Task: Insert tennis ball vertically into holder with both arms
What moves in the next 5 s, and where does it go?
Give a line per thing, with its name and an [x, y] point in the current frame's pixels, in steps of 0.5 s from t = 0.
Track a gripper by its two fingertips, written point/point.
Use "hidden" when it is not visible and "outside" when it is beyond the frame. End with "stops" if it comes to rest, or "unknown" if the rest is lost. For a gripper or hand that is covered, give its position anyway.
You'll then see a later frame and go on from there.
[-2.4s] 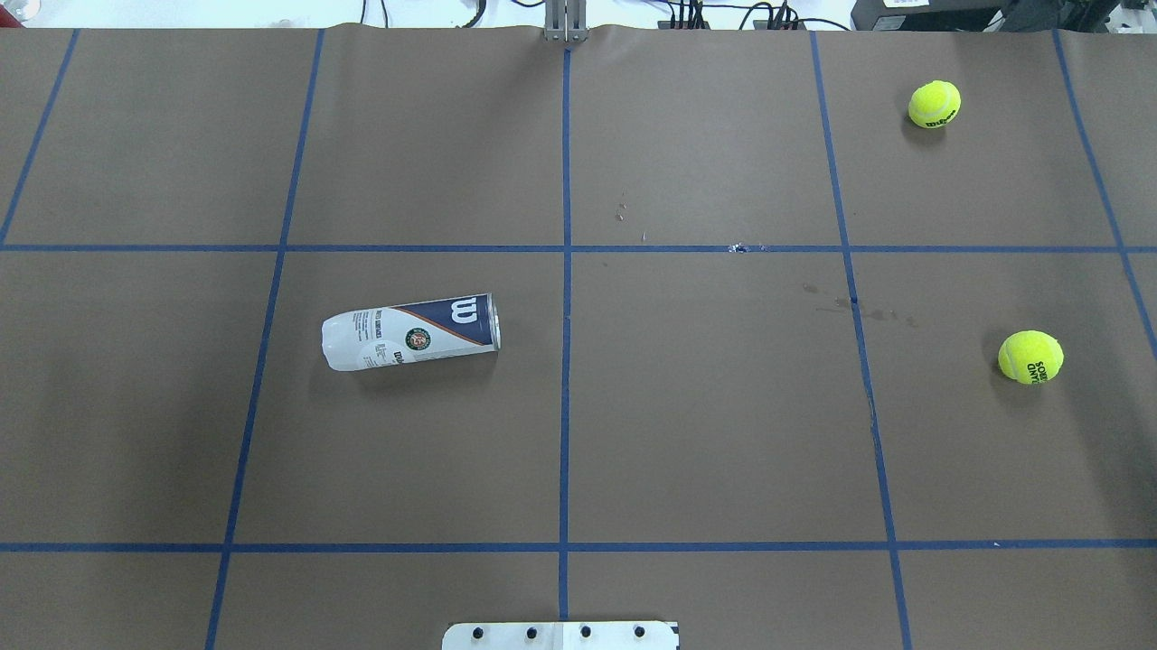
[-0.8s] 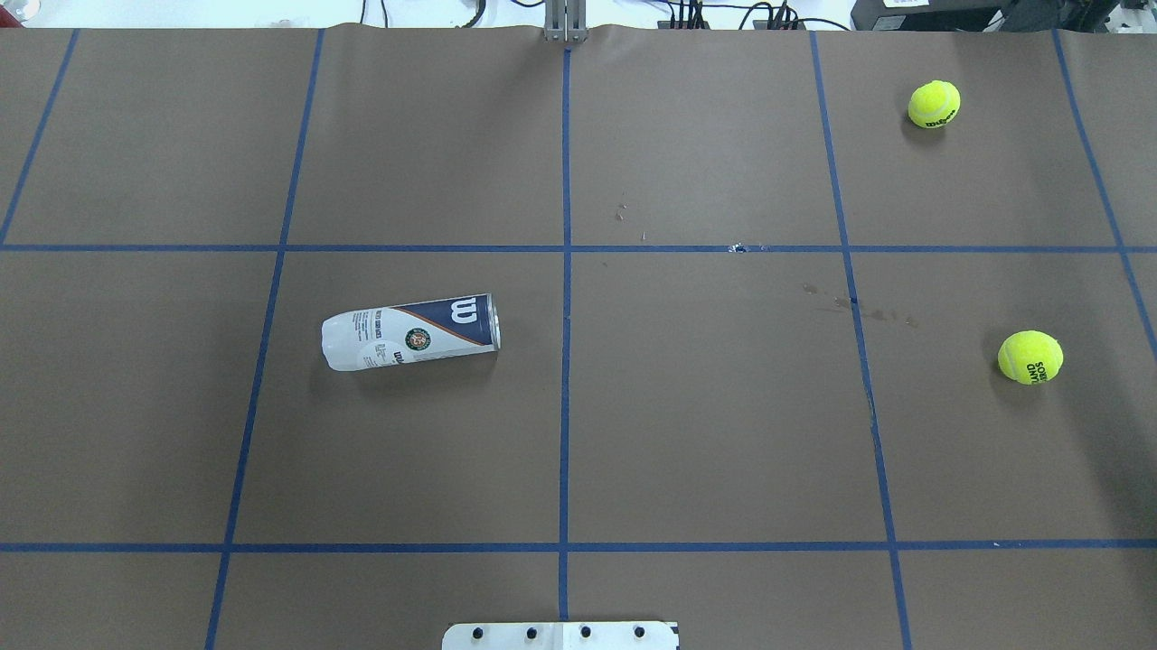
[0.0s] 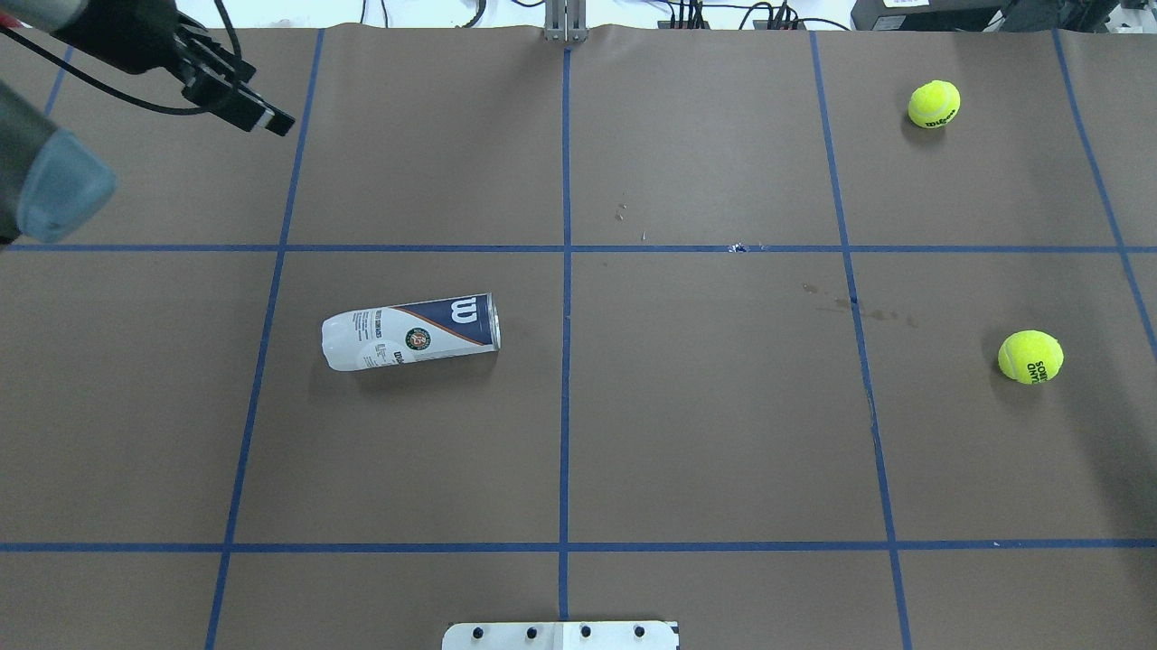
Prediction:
robot's left gripper: [260, 84]/[292, 132] [418, 206]/[437, 269] [477, 258]/[486, 323] [492, 275]/[497, 338] [490, 282]/[494, 344] [489, 292]/[492, 353] [490, 302]/[493, 362] [495, 302]/[499, 362] [493, 301]/[497, 361] [507, 298]/[511, 353] [515, 292]/[518, 343]

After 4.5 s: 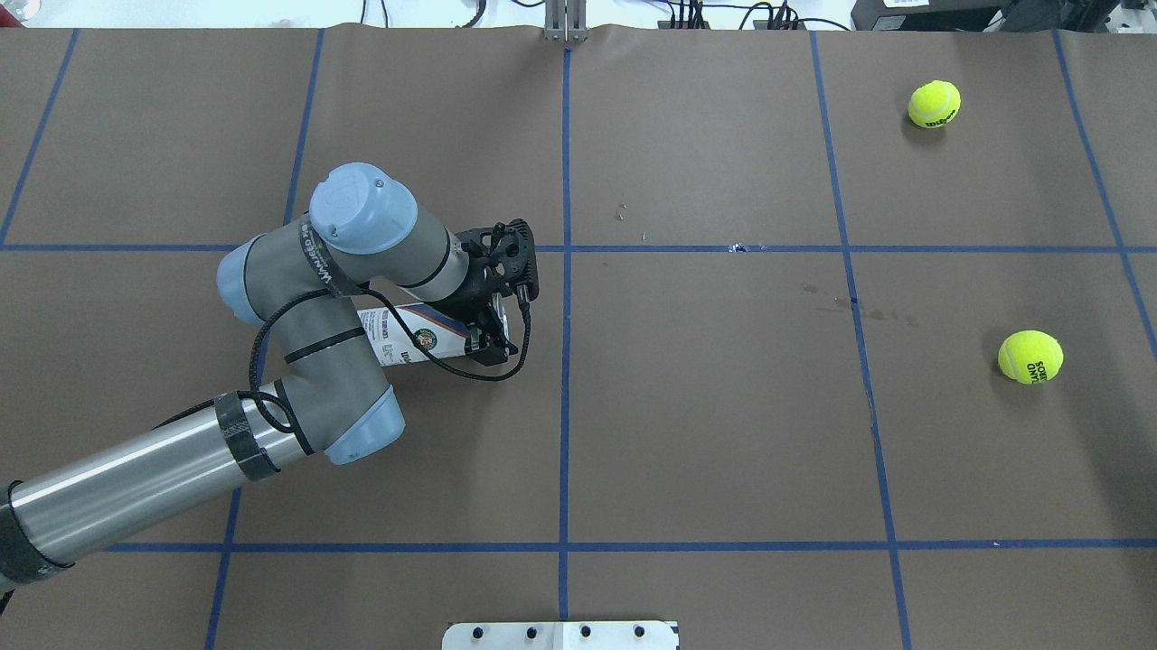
Wilson tennis ball can: [423, 332] [429, 324] [462, 318] [499, 315] [539, 317] [590, 313] [641, 328] [618, 302] [598, 280] stops
robot's left gripper: [507, 298]/[510, 353] [514, 293]/[518, 343] [536, 271]/[540, 326] [585, 256]/[596, 314] [603, 248]/[615, 305] [633, 227]/[646, 288] [663, 237]/[678, 299] [630, 203]/[647, 262] [618, 196]/[635, 254] stops
robot's right gripper: outside outside outside outside outside outside outside outside outside [1069, 266]/[1142, 265] [1032, 315]/[1101, 307]

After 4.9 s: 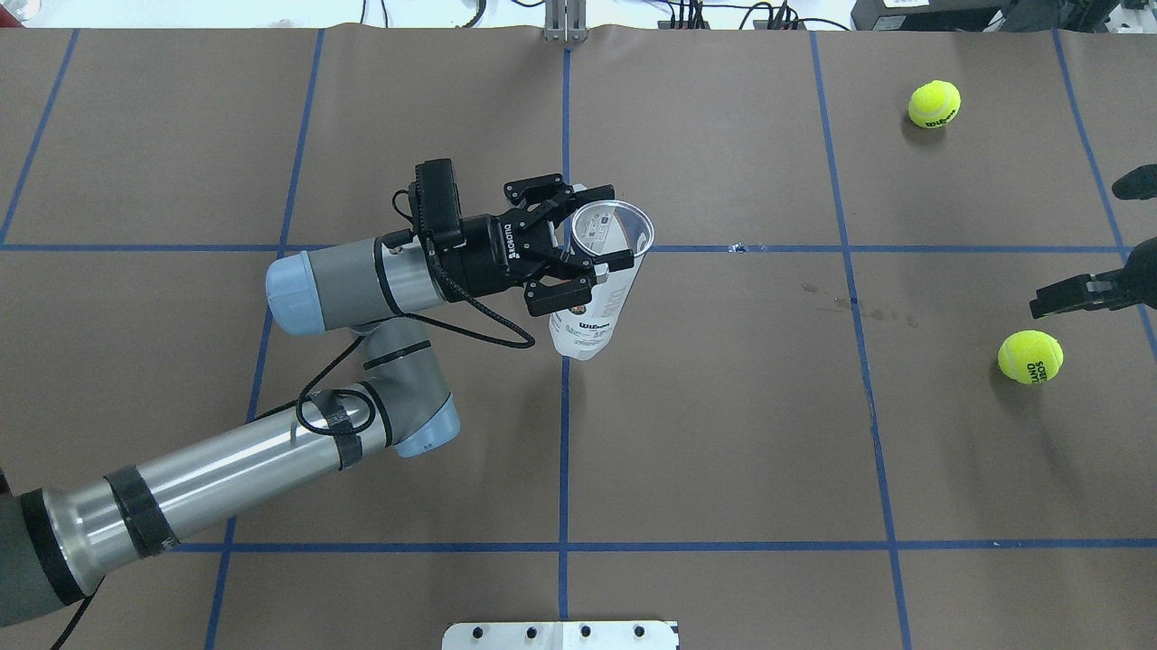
Wilson tennis ball can: [598, 280] [598, 281] [598, 282] [598, 282] [596, 283] [586, 298] [580, 322] [587, 337] [585, 340] [578, 340] [573, 342]
yellow tennis ball: [1030, 358] [1030, 358] [1030, 358] [1030, 358] [1027, 358] [1020, 346] [1020, 326] [1028, 313] [1033, 308] stops
robot's left gripper: [617, 196]/[634, 254] [618, 197]/[635, 256] [618, 198]/[634, 256] [618, 198]/[634, 256] [617, 198]/[634, 256] [598, 213]/[613, 270] [599, 248]/[611, 307] [605, 259]/[617, 318] [604, 262]/[616, 320] [597, 255]/[611, 324] [592, 252]/[607, 322]
robot's right gripper: [1034, 308]/[1104, 301] [1017, 335]/[1083, 326] [1007, 347]/[1071, 337] [991, 358]/[1055, 349] [992, 360]/[1049, 352] [986, 351]/[1032, 345] [993, 324]/[1038, 320] [1002, 310]/[1045, 308] [1005, 307]/[1048, 304] stops

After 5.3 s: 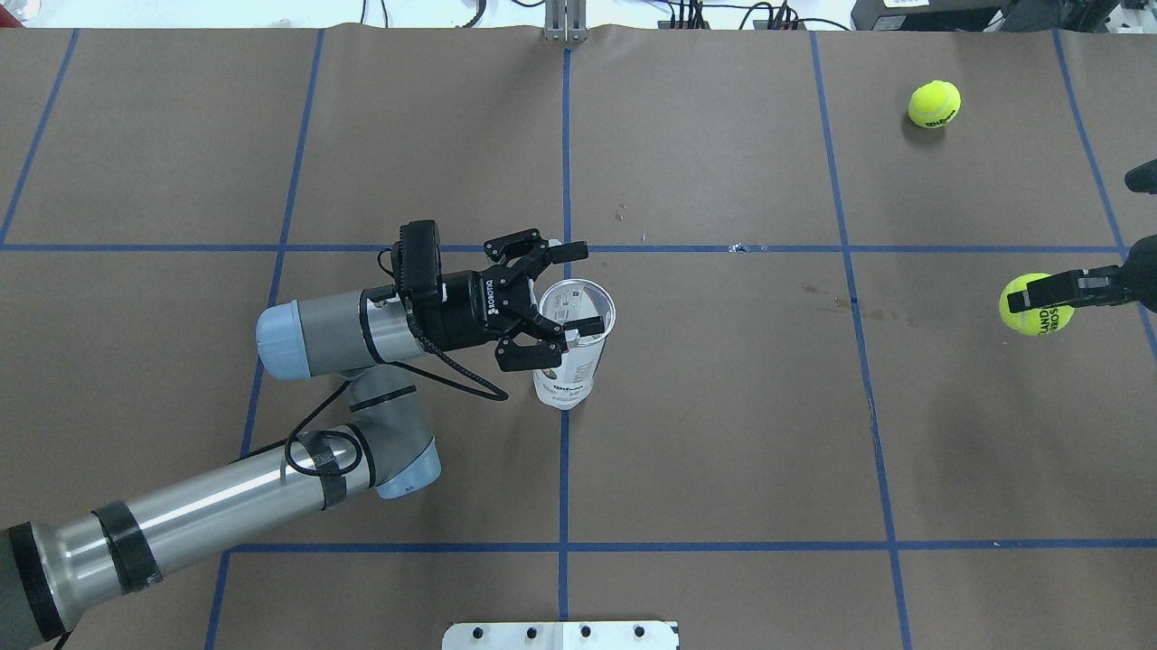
Wilson tennis ball can: [571, 343] [553, 359] [543, 364] [566, 345] [567, 352] stops
robot's left gripper: [590, 251]/[604, 322] [580, 247]/[594, 318] [568, 256]/[582, 326] [590, 242]/[602, 313] [583, 220]/[597, 290] [521, 231]/[525, 300] [475, 258]/[474, 325] [478, 295]/[476, 364] [502, 299]/[501, 372] [539, 310]/[540, 385] [569, 311]/[572, 387]

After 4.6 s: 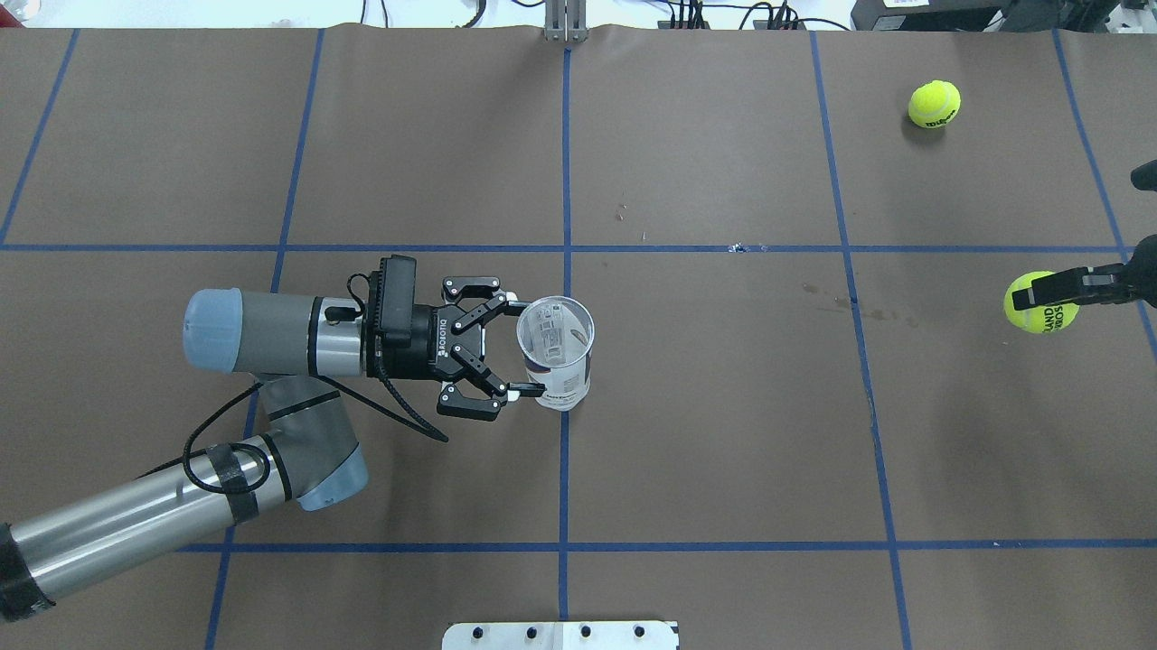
yellow tennis ball: [1041, 302] [1041, 302] [1040, 293] [1040, 284] [1008, 235] [846, 194] [681, 208] [618, 265] [575, 296] [566, 297] [565, 304]
robot's left gripper: [543, 313]/[544, 388] [574, 311]/[577, 386] [576, 313]/[579, 387] stops
robot's right gripper: [1014, 301]/[1056, 299] [1014, 300]/[1057, 299] [1013, 298]/[1055, 297] [1011, 285]/[1053, 284] [999, 232]/[1040, 237] [811, 162]/[860, 188] [617, 199]/[680, 227] [565, 268]/[630, 289] [541, 281]/[606, 299] [534, 281]/[599, 299] [533, 286]/[597, 304]

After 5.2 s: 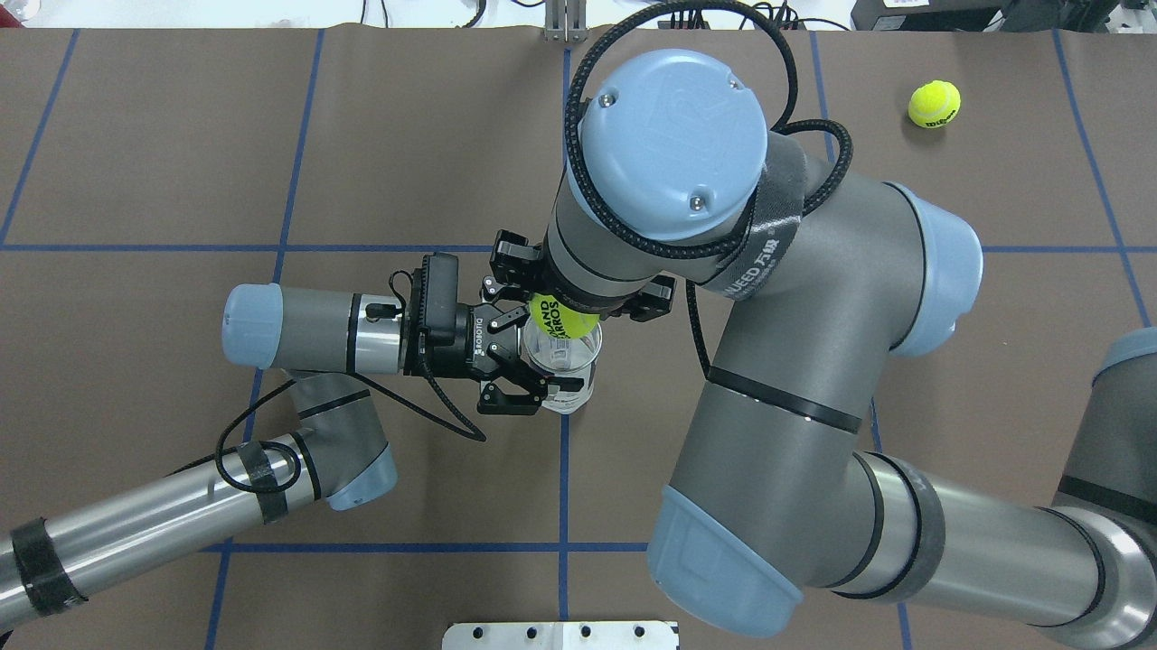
yellow tennis ball: [564, 307] [564, 333] [564, 360] [564, 376] stops
robot's right gripper: [533, 290]/[597, 307] [526, 287]/[606, 308] [518, 283]/[609, 307] [562, 233]/[656, 257] [768, 140]/[855, 139] [919, 95]/[982, 87] [963, 79]/[1023, 70] [926, 64]/[987, 62] [916, 89]/[975, 90] [912, 95]/[971, 95] [913, 98]/[957, 98]

